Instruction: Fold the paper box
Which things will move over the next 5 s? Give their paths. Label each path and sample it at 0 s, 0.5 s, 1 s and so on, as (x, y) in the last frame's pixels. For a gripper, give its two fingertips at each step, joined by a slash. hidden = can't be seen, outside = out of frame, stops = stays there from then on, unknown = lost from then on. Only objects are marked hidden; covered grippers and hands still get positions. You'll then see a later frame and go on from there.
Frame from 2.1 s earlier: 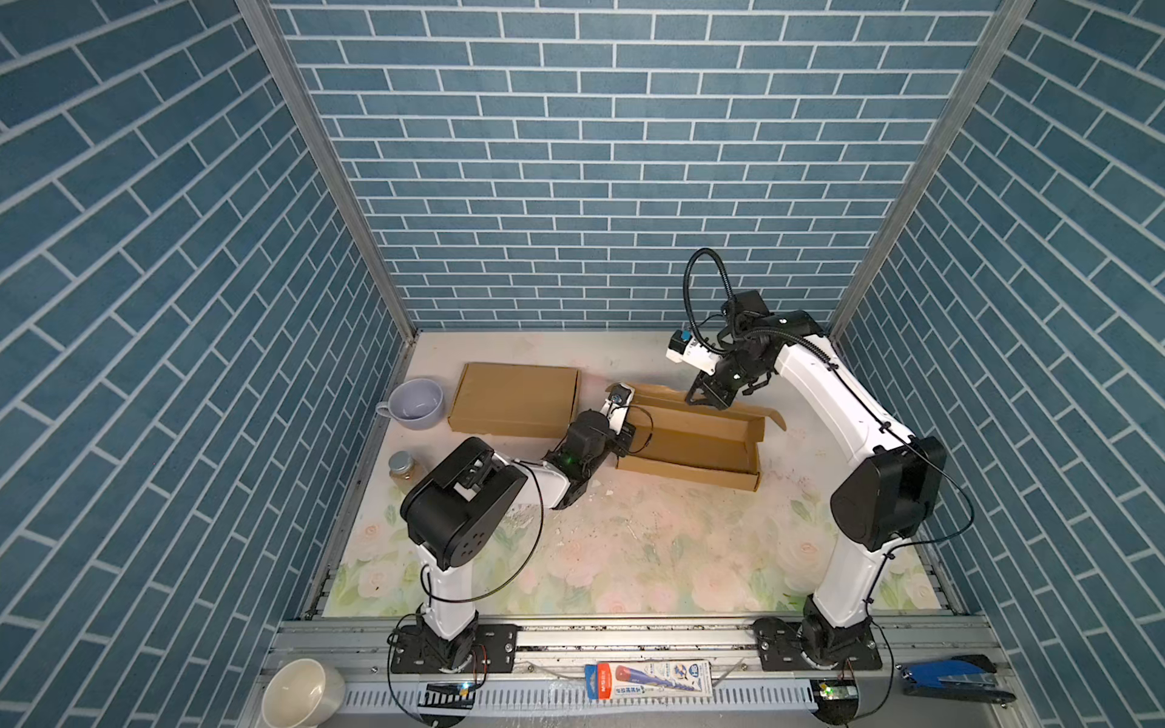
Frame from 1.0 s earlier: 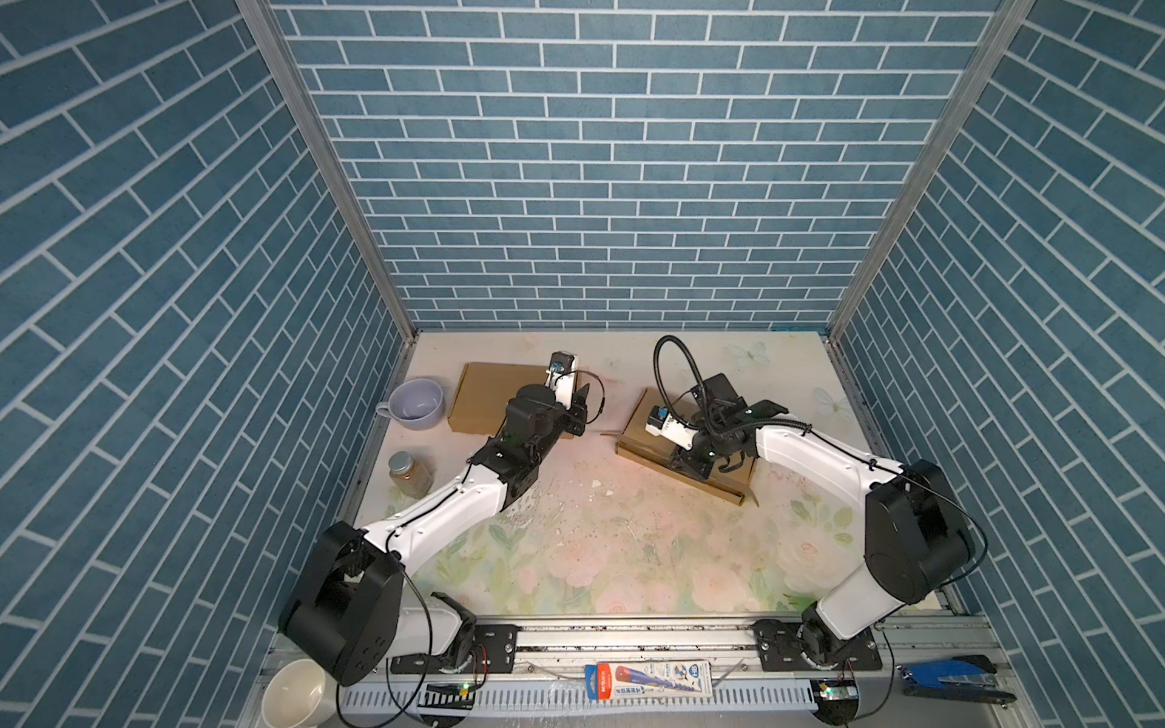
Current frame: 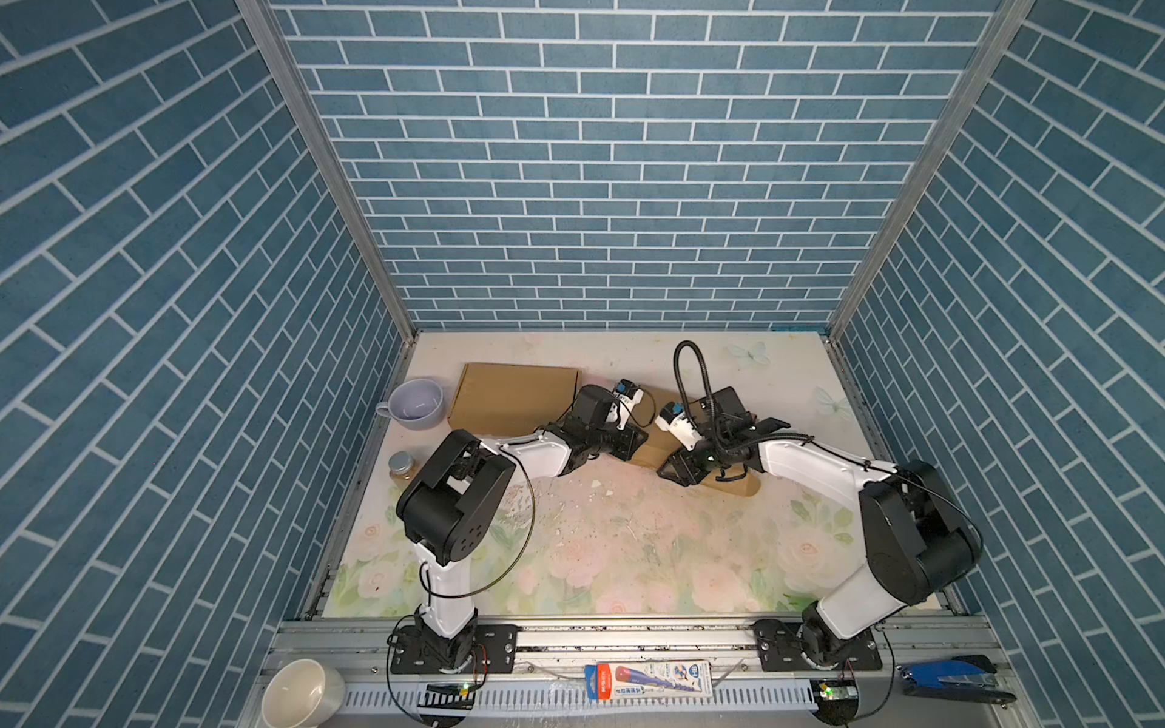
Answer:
robot's left gripper: (639, 433)/(647, 437) (639, 429)/(647, 433) (636, 433)/(645, 437) (621, 386)/(640, 393) (619, 413)/(638, 415) (624, 412)/(633, 413) (617, 411)/(624, 411) (617, 411)/(623, 411) (604, 412)/(618, 410) (608, 382)/(628, 394) (661, 418)/(667, 455)
robot's right gripper: (659, 472)/(673, 461) (714, 439)/(728, 440) (716, 459)/(730, 462) (746, 440)/(771, 455) (737, 446)/(760, 469) (734, 449)/(756, 473) (730, 445)/(748, 471) (720, 442)/(733, 466) (713, 438)/(719, 456) (716, 429)/(719, 447) (717, 428)/(719, 447)

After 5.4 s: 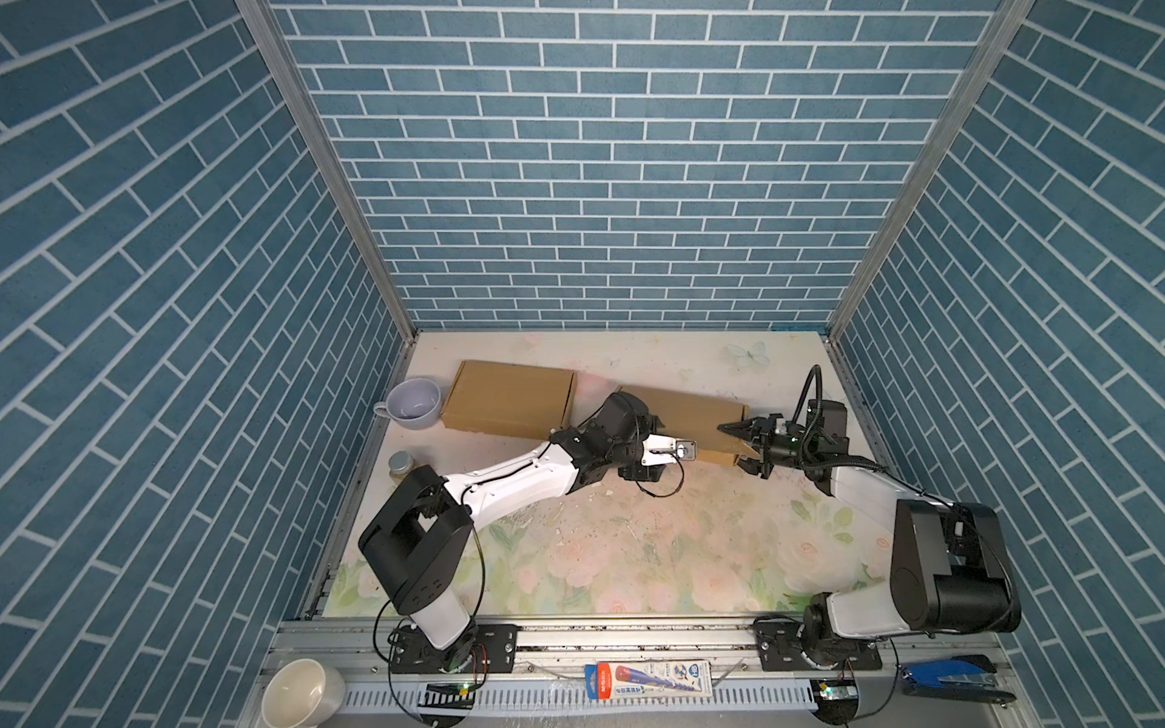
brown cardboard box: (675, 424) (672, 424) (668, 422) (664, 420) (668, 426) (657, 455) stops
robot's left gripper: (663, 428)/(663, 464) (655, 422)/(654, 453) (654, 419)/(653, 438) (648, 419)/(647, 437) (643, 418)/(644, 437) (640, 443)/(640, 461) stops
robot's right gripper: (720, 428)/(720, 448) (722, 427)/(721, 448) (720, 424)/(719, 451) (729, 418)/(727, 452) (762, 416)/(778, 437) (749, 440)/(771, 451) (727, 440)/(747, 446) (727, 440)/(742, 445) (728, 440)/(741, 444) (739, 434)/(760, 434) (737, 432)/(747, 429)

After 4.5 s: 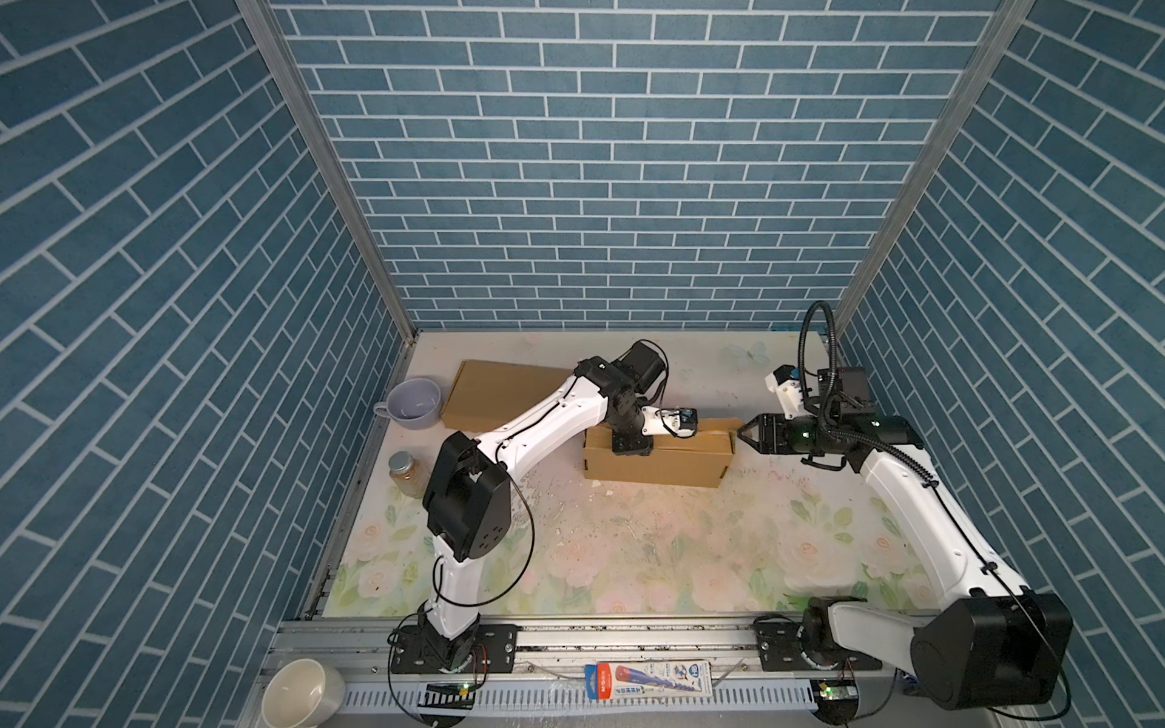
robot's right gripper: (739, 434)/(760, 434) (737, 432)/(747, 429) (738, 431)/(739, 431) (733, 428)/(733, 428) (734, 429)/(734, 429) (732, 428)/(732, 428) (726, 434)/(737, 435) (738, 421)/(762, 415) (736, 421)/(763, 400) (736, 403)/(761, 385) (746, 423)/(768, 421)

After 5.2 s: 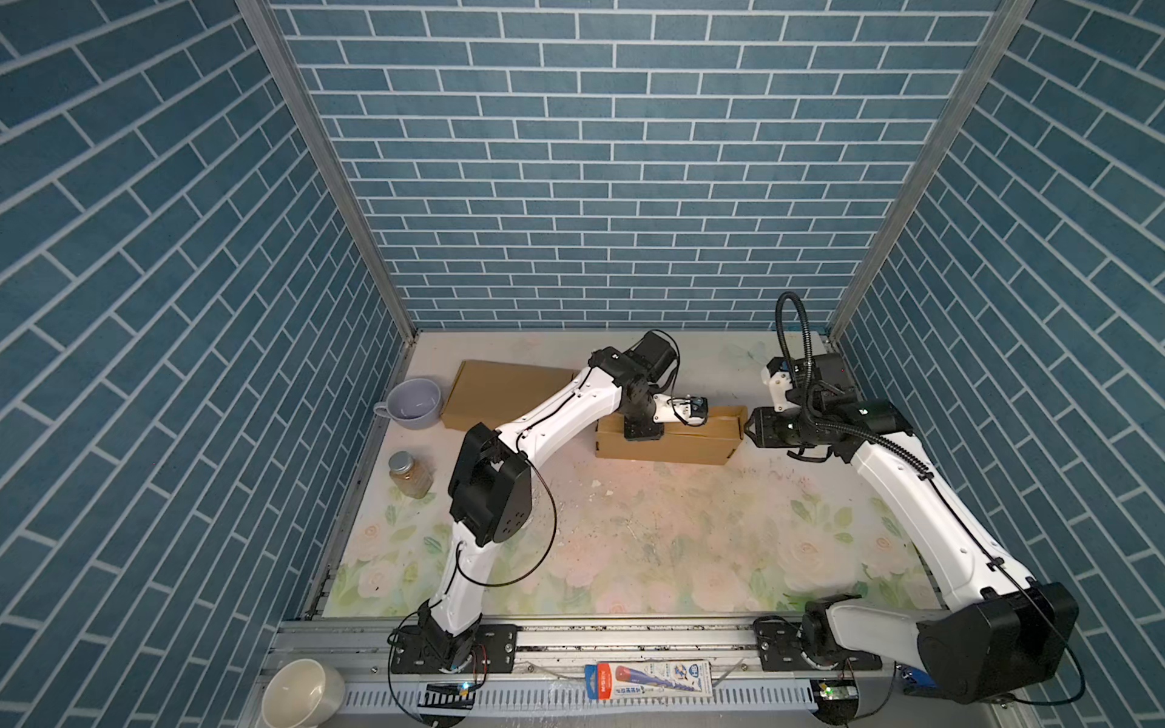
robot's left gripper: (655, 426)/(656, 440) (655, 426)/(656, 440) (654, 419)/(655, 441) (645, 412)/(647, 443) (613, 382)/(626, 409) (577, 394)/(594, 415) (588, 403)/(592, 409) (591, 404)/(592, 404) stops

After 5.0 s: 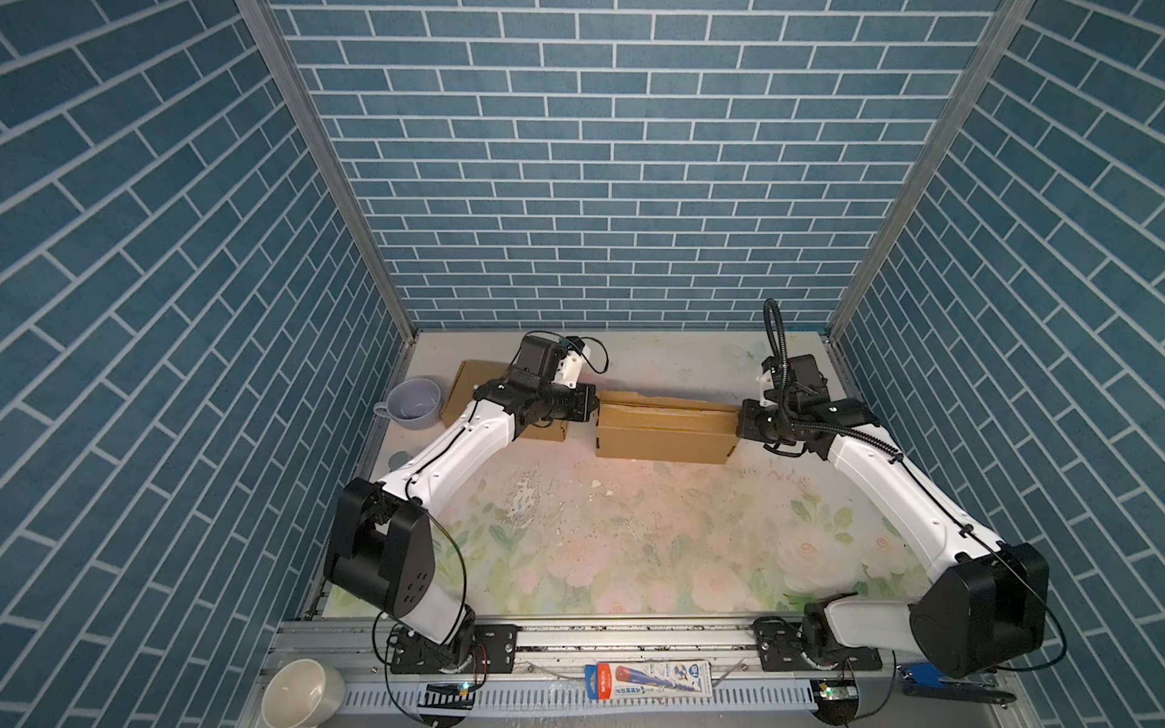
robot's right gripper: (742, 423)/(743, 423) (742, 423)/(743, 423) (743, 424)/(743, 424) (743, 426)/(744, 426) (742, 427)/(742, 428) (730, 427)/(751, 425) (695, 441)/(721, 399) (675, 438)/(690, 397) (675, 431)/(681, 409) stops

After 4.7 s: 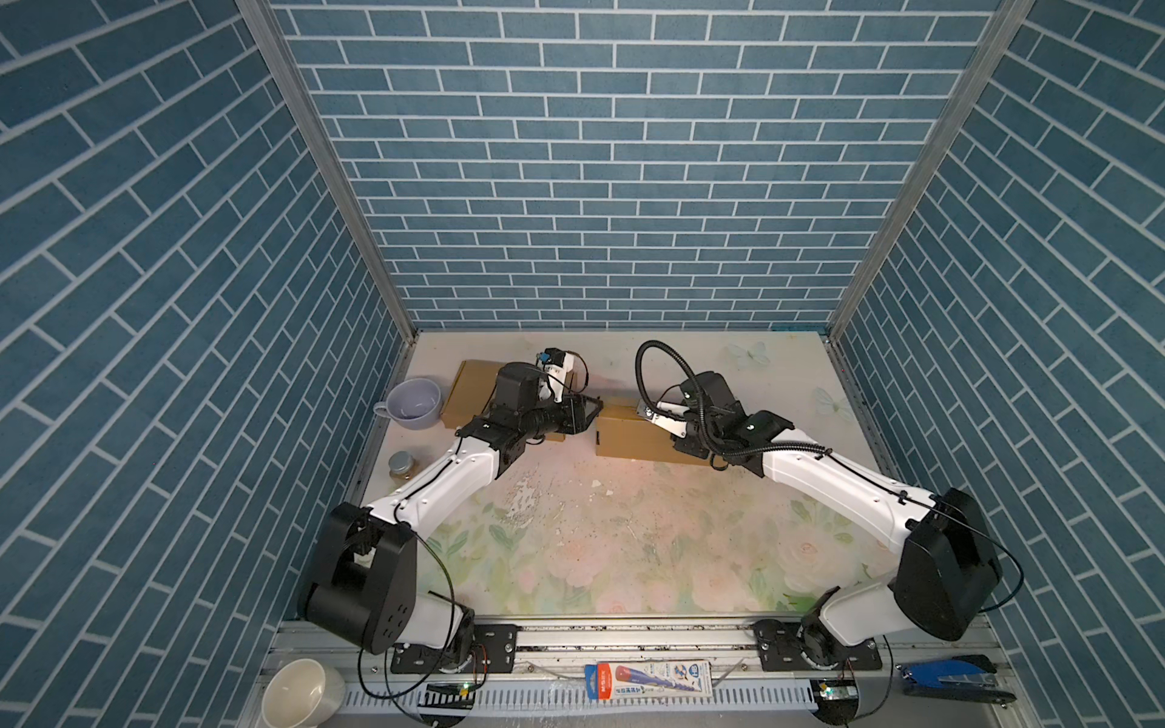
brown cardboard box: (666, 433) (666, 433) (667, 432) (668, 431) (668, 431) (673, 417) (661, 462) (659, 470) (664, 427) (664, 414) (664, 413)
robot's left gripper: (586, 403)/(602, 405) (595, 407)/(610, 406) (596, 409)/(608, 408) (596, 408)/(608, 407) (598, 408)/(608, 407) (606, 389)/(618, 387) (586, 442)/(609, 441) (584, 459)/(608, 457) (601, 426)/(621, 423) (584, 410)/(611, 409) (481, 408)/(522, 412)
robot's right gripper: (675, 428)/(680, 412) (675, 429)/(681, 413) (699, 412)/(719, 397) (737, 419)/(756, 423) (730, 425)/(742, 431) (734, 403)/(742, 409) (731, 443)/(751, 457) (715, 471)/(738, 490) (711, 424)/(727, 441) (718, 402)/(743, 421) (794, 413)/(833, 426)

